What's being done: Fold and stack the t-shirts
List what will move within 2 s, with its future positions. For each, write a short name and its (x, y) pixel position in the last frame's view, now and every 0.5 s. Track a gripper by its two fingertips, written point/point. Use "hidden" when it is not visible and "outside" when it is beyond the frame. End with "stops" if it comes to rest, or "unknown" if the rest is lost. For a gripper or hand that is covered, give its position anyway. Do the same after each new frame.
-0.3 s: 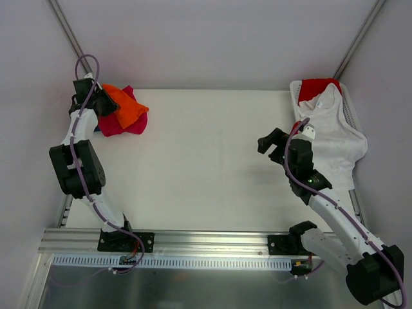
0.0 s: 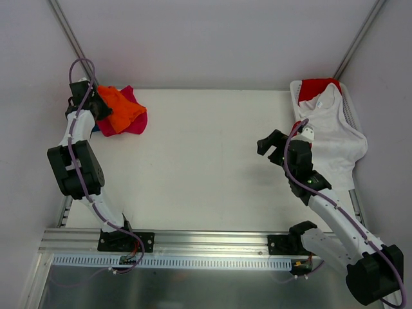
orange t-shirt: (120, 109) (113, 115) stops
robot's left gripper: (109, 113)/(111, 112) (81, 128)/(98, 114) (81, 129)/(96, 111) (133, 118)/(152, 108) (131, 115)/(154, 115)
robot's right gripper: (259, 141)/(277, 150) (258, 143)/(276, 151) (256, 147)/(275, 155) (249, 146)/(268, 150) (246, 145)/(265, 143)

